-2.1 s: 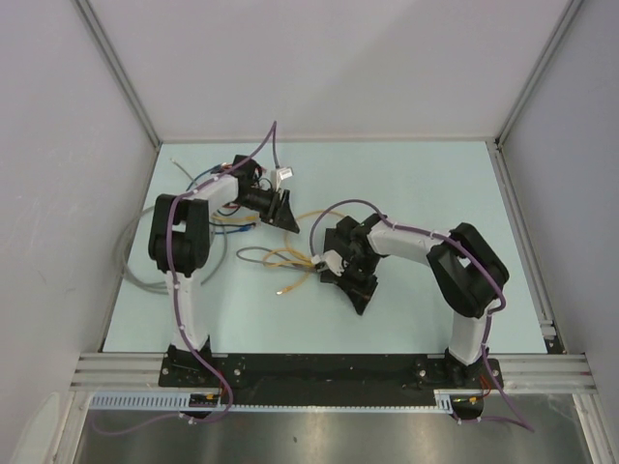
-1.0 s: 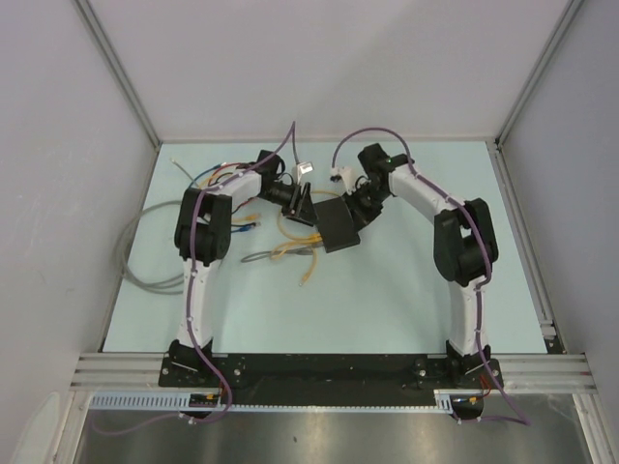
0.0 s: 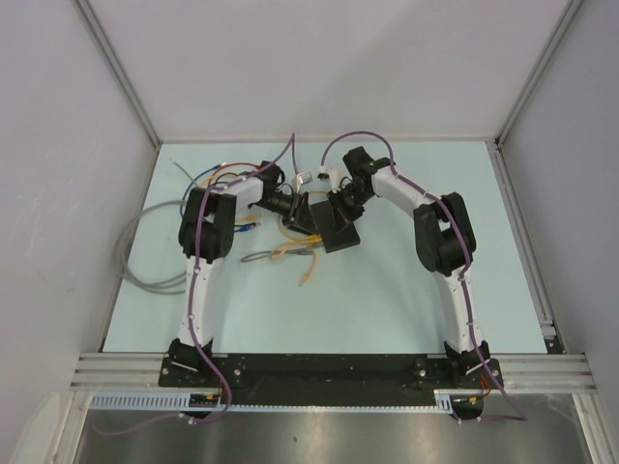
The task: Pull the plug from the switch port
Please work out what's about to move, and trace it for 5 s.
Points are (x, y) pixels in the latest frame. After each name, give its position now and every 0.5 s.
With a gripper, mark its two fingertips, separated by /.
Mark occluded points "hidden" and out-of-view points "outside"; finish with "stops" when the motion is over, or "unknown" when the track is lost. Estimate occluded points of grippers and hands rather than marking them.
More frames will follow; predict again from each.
yellow ethernet cable: (308, 210) (308, 210) (308, 210) (308, 210) (308, 209) (308, 208) (295, 204) (256, 192) (224, 182) (235, 189) (235, 189)
robot's left gripper: (316, 235)/(319, 233) (319, 236)/(321, 235) (319, 236)/(320, 235) (319, 235)/(320, 235) (318, 234)/(318, 234) (315, 232)/(316, 231) (314, 232)/(314, 232) (303, 189)/(303, 189) (256, 159)/(256, 159) (255, 193)/(264, 198) (308, 202)/(314, 207)

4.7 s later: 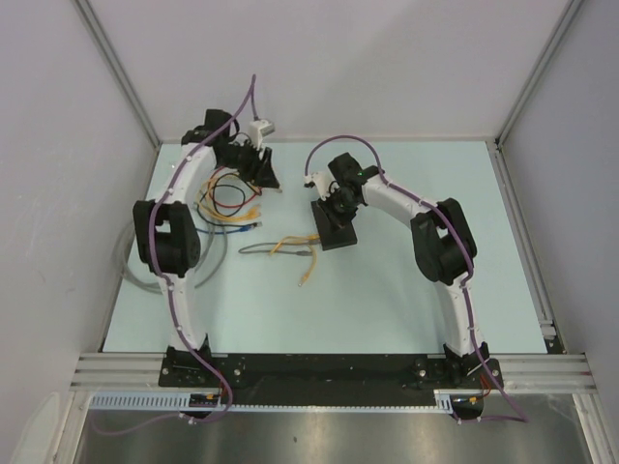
yellow ethernet cable: (298, 252) (298, 252) (298, 252) (299, 253) (300, 253) (300, 253) (299, 253) (295, 246) (288, 236) (252, 222) (246, 216)
robot's left gripper: (272, 180)/(280, 186) (307, 213)/(313, 216) (310, 227)/(314, 227) (320, 237)/(323, 237) (322, 237)/(323, 237) (322, 237)/(322, 237) (321, 237)/(321, 237) (315, 234)/(315, 234) (302, 207)/(302, 207) (234, 148)/(234, 148) (264, 178)/(264, 178)
robot's right gripper: (333, 232)/(333, 232) (338, 239)/(338, 239) (344, 243)/(344, 243) (348, 256)/(348, 256) (348, 256)/(348, 256) (339, 234)/(339, 234) (338, 237)/(338, 237) stops

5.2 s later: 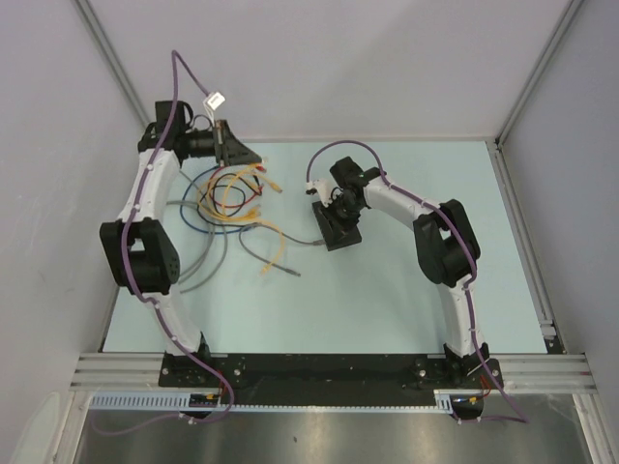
yellow ethernet cable: (251, 216) (237, 199) (230, 190) stops
short grey ethernet cable: (273, 246) (273, 246) (273, 246) (273, 246) (273, 246) (272, 248) (271, 250) (270, 255) (269, 260) stops
robot's left gripper: (261, 159)/(261, 159) (234, 94)/(234, 94) (226, 114)/(239, 113) (299, 191)/(305, 192) (310, 223)/(315, 223) (320, 237)/(324, 237) (322, 242)/(325, 241) stops

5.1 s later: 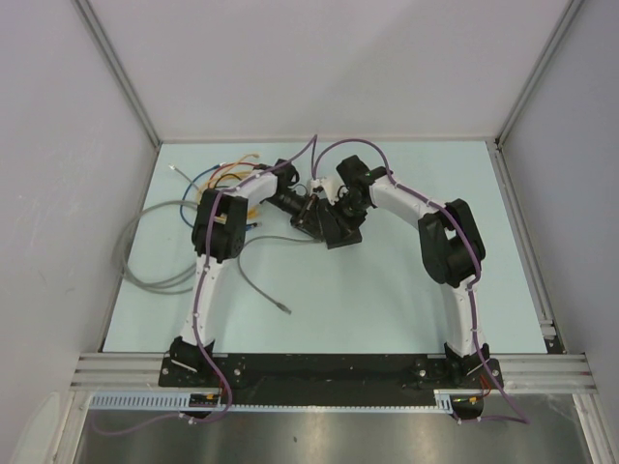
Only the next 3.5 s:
short grey ethernet cable: (268, 262) (267, 264) (266, 264) (259, 262) (245, 215) (220, 196) (218, 201) (218, 201)
robot's left gripper: (324, 238)/(324, 238) (323, 239)/(323, 239) (320, 237)/(320, 237) (311, 239)/(311, 239) (285, 173)/(285, 173) (239, 144)/(252, 151) (259, 146)/(284, 153) (279, 165)/(303, 167)
robot's right gripper: (342, 237)/(342, 237) (342, 238)/(342, 238) (340, 237)/(340, 237) (340, 237)/(340, 237) (340, 236)/(340, 236) (340, 235)/(340, 235) (332, 232)/(344, 221) (372, 187)/(394, 181)

